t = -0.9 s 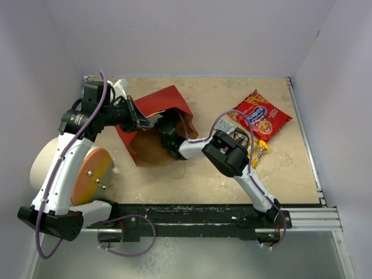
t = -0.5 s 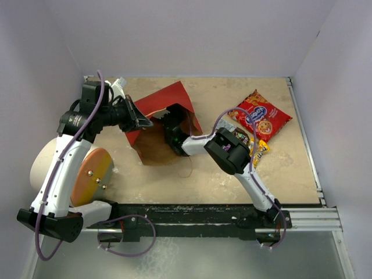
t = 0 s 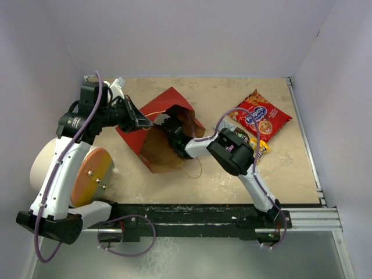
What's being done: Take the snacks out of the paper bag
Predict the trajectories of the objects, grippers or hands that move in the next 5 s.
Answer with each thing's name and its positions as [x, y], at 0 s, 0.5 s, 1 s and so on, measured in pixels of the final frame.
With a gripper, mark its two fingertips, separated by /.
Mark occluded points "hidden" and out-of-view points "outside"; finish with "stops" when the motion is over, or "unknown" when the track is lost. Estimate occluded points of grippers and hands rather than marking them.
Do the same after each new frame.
red paper bag: [160, 131] [159, 141] [151, 143] [151, 141] [152, 138] [151, 138] [151, 138] [151, 140] [151, 140] [161, 138] [191, 135]
small silver snack packet: hidden hidden [150, 149] [161, 149] [205, 124] [216, 111] [219, 109] [224, 122] stops
robot's left gripper: [153, 123]/[153, 123] [153, 121]/[153, 121] [154, 116]/[154, 116] [153, 111]/[153, 111] [155, 109]/[155, 109] [154, 111]/[154, 111] [155, 113]/[155, 113] [155, 114]/[155, 114] [157, 112]/[157, 112] [177, 102]/[177, 102] [162, 110]/[162, 110]
robot's right gripper: [172, 114]/[172, 114] [158, 134]/[158, 134] [158, 152]/[158, 152] [177, 151]/[177, 151] [222, 122]/[222, 122] [230, 113]/[230, 113] [231, 115]/[231, 115] [233, 122]/[233, 121] [222, 120]/[239, 111] [229, 104]/[251, 100] [236, 97]/[260, 95]

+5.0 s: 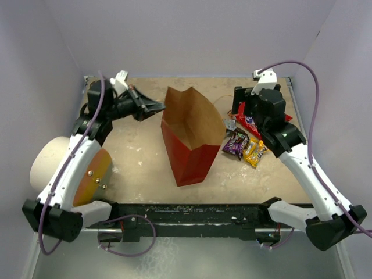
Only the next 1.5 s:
robot's left gripper: [166, 106]/[166, 106] [153, 131]/[155, 129] [137, 127]/[152, 118] [98, 106]/[121, 104]
robot's right gripper: [236, 98]/[260, 96] [232, 96]/[255, 93] [232, 93]/[256, 92] [253, 95]/[278, 95]

